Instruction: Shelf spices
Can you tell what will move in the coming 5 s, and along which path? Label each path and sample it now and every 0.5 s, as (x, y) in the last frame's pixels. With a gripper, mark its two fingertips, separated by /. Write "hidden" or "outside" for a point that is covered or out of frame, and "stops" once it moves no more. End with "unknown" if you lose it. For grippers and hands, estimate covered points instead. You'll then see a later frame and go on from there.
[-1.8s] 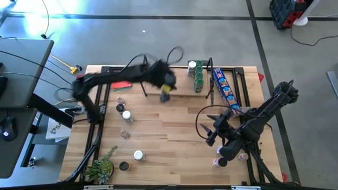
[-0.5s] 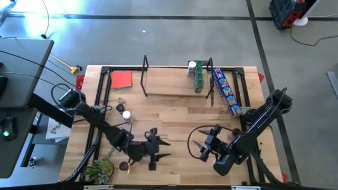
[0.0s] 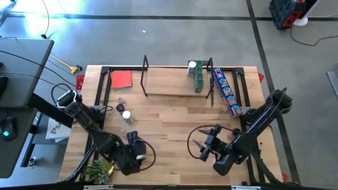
white-capped spice jar: (139, 156) (139, 156) hidden hidden hidden (176, 100) (179, 95) (182, 86) stops
robot's left gripper: (144, 146)/(146, 158) (137, 146)/(139, 159) (138, 146)/(140, 159) (141, 147)/(142, 157) (143, 149)/(143, 157) (170, 108)/(169, 115) (179, 81)/(178, 88) (184, 79)/(183, 86) (186, 73)/(186, 80) (183, 77)/(183, 83) (186, 75)/(186, 84)
robot's right gripper: (193, 140)/(197, 130) (193, 140)/(197, 130) (193, 140)/(197, 130) (193, 140)/(197, 130) (194, 142)/(198, 133) (201, 146)/(205, 136) (199, 143)/(203, 135) (197, 141)/(201, 133) (196, 142)/(201, 134) stops

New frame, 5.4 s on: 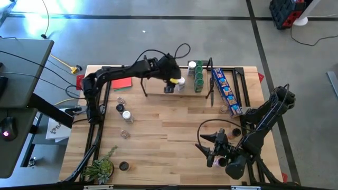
white-capped spice jar: (181, 84) (182, 84) (184, 84) (186, 83) (187, 83) (189, 81) (189, 81) hidden hidden hidden hidden
robot's left gripper: (178, 75)/(178, 84) (172, 87)/(172, 89) (177, 81)/(178, 82) (182, 80)/(182, 81) (180, 88)/(180, 89) (184, 85)/(184, 86) (179, 86)/(179, 86) (149, 93)/(149, 93) (142, 98)/(142, 98) stops
robot's right gripper: (196, 144)/(200, 136) (194, 147)/(198, 138) (193, 146)/(198, 138) (193, 146)/(197, 137) (191, 144)/(195, 136) (191, 144)/(195, 136) (187, 124)/(192, 116) (189, 88)/(193, 82) (186, 91)/(187, 87) (190, 86)/(190, 83) (190, 82)/(191, 79)

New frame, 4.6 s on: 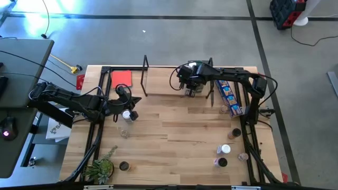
robot's left gripper: (141, 98)/(141, 98) (142, 97)/(142, 97) (142, 97)/(142, 97) (143, 97)/(143, 97) (143, 97)/(143, 97) (143, 97)/(143, 97) (144, 99)/(144, 99) (142, 117)/(142, 120) (125, 122)/(126, 129) (120, 119)/(122, 124) (127, 116)/(129, 121)
robot's right gripper: (190, 85)/(191, 82) (190, 83)/(191, 80) (186, 81)/(187, 78) (186, 80)/(187, 77) (189, 80)/(189, 77) (190, 78)/(191, 75) (184, 80)/(185, 77) (170, 109)/(171, 106) (156, 113)/(156, 109) (136, 118)/(135, 108) (128, 121)/(127, 111)

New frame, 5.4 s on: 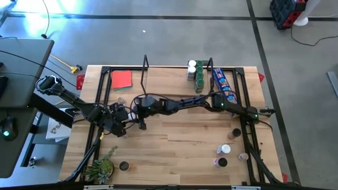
white-capped spice jar: (133, 118) (161, 100) (175, 92) (187, 86) (187, 86) (187, 85) (186, 82) (186, 81) stops
robot's left gripper: (128, 117)/(129, 121) (132, 118)/(134, 123) (138, 114)/(140, 119) (138, 113)/(140, 118) (139, 112)/(141, 117) (141, 112)/(143, 117) (141, 112)/(143, 118) (142, 111)/(144, 116) (145, 112)/(146, 117) (171, 91)/(171, 92) (180, 77)/(180, 77)
robot's right gripper: (129, 120)/(129, 114) (157, 102)/(157, 95) (180, 87)/(182, 82) (182, 85)/(184, 77) (185, 82)/(187, 76) (188, 79)/(188, 79) (190, 75)/(190, 75) (186, 82)/(186, 82) (189, 78)/(189, 78) (190, 84)/(190, 84) (202, 89)/(202, 89)

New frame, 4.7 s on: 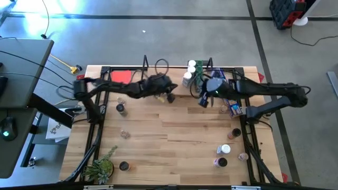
robot's left gripper: (177, 84)/(177, 85) (182, 79)/(182, 79) (186, 82)/(186, 82) (179, 77)/(179, 77) (154, 75)/(154, 75) (153, 77)/(153, 77) (153, 77)/(153, 77) (153, 77)/(153, 77) (155, 82)/(155, 82) (157, 91)/(157, 91) (165, 97)/(165, 97)
robot's right gripper: (197, 87)/(197, 87) (202, 90)/(202, 90) (202, 91)/(202, 91) (191, 97)/(191, 97) (187, 91)/(187, 91) (189, 88)/(189, 88) (190, 85)/(190, 85) (190, 83)/(190, 83) (187, 90)/(187, 90) (215, 131)/(215, 130) (225, 150)/(235, 146)

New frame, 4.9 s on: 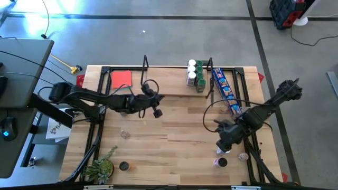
white-capped jar with blue label: (223, 150) (223, 150) hidden hidden hidden hidden hidden hidden hidden hidden (189, 90)
robot's left gripper: (165, 96)/(165, 96) (166, 98)/(166, 98) (167, 98)/(167, 98) (167, 101)/(167, 101) (167, 101)/(167, 101) (168, 104)/(168, 104) (169, 110)/(169, 110) stops
robot's right gripper: (224, 149)/(232, 143) (222, 149)/(236, 148) (220, 147)/(233, 147) (221, 150)/(232, 150) (217, 143)/(223, 141) (200, 122)/(201, 115) (190, 117)/(186, 111) (187, 117)/(185, 108) (185, 119)/(186, 109) (186, 109)/(186, 102) (189, 91)/(190, 85)

